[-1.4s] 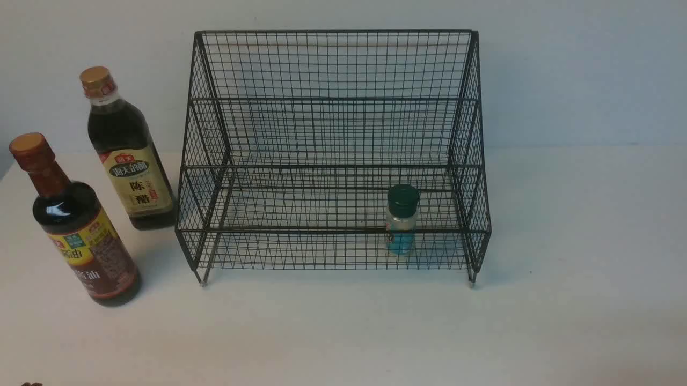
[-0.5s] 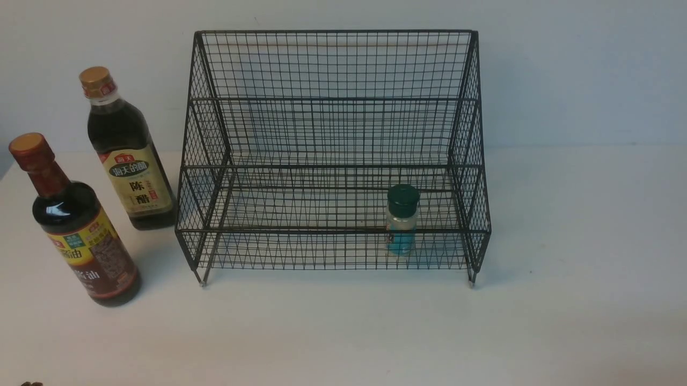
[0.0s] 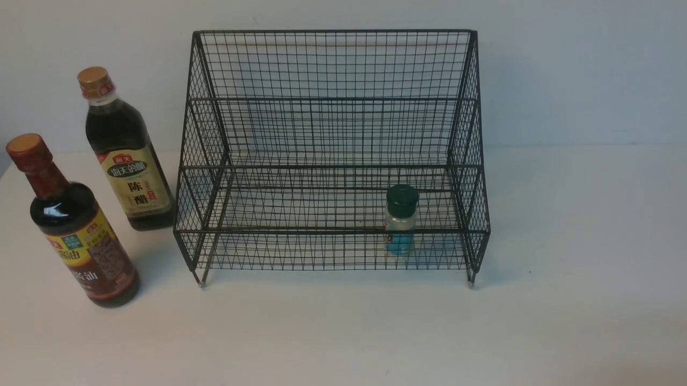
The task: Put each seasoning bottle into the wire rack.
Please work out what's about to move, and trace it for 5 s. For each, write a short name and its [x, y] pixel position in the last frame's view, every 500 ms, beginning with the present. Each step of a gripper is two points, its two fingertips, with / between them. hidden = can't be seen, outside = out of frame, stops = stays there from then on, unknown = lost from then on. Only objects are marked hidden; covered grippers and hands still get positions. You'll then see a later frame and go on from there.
soy sauce bottle with yellow and red label: [81, 226] [81, 226] [81, 226] [81, 226] [77, 228] [74, 230] [70, 208] [145, 154] [210, 98] [253, 63] [263, 114]
robot's left gripper: outside outside outside/[25, 108] outside/[42, 121] outside/[60, 141] [30, 148]/[59, 145] [24, 105]/[56, 106] [57, 14]/[90, 13] outside outside [256, 28]/[279, 31]

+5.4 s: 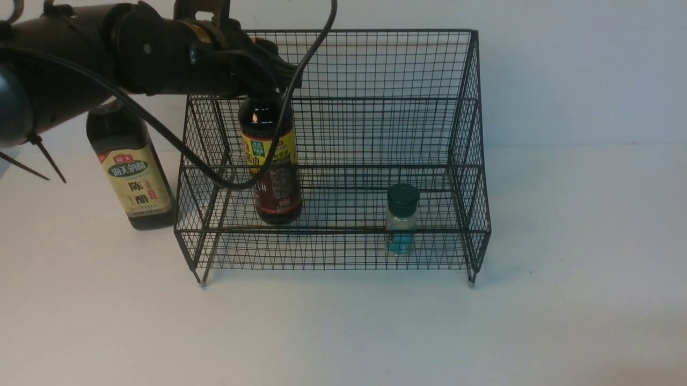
robot's left gripper: [263, 67]/[285, 71] [256, 57]/[289, 62] outside outside outside outside outside outside outside outside outside

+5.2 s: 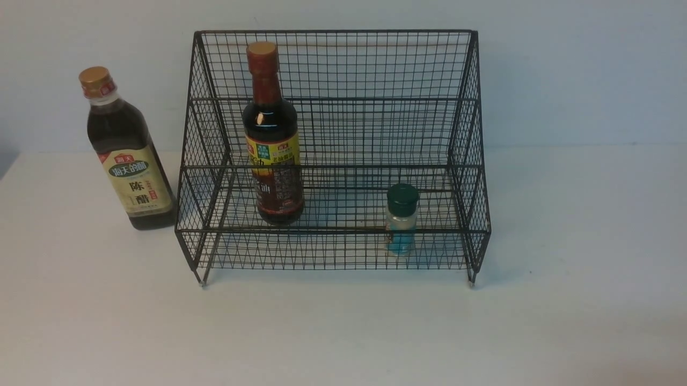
vinegar bottle with beige label: [128, 154] [128, 154] [128, 154] [128, 154] [127, 155] [123, 157] [96, 72] [123, 5] [222, 11] [246, 61] [262, 92]
robot's left gripper: outside outside [53, 74]/[98, 71] [48, 51]/[103, 48] [62, 69]/[113, 66] [88, 86]/[116, 84] outside outside outside outside [252, 11]/[277, 16]

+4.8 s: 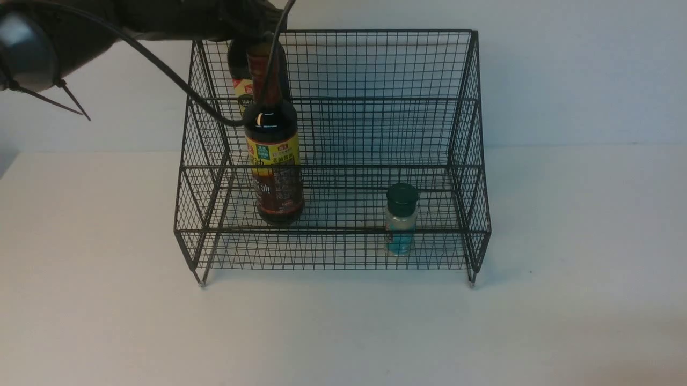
vinegar bottle with beige label: [261, 91] [265, 93] [274, 94] [284, 95] stops
robot's left gripper: [250, 10]/[275, 14] [253, 12]/[277, 16] [247, 8]/[282, 14] outside/[280, 6] outside outside outside outside outside outside outside

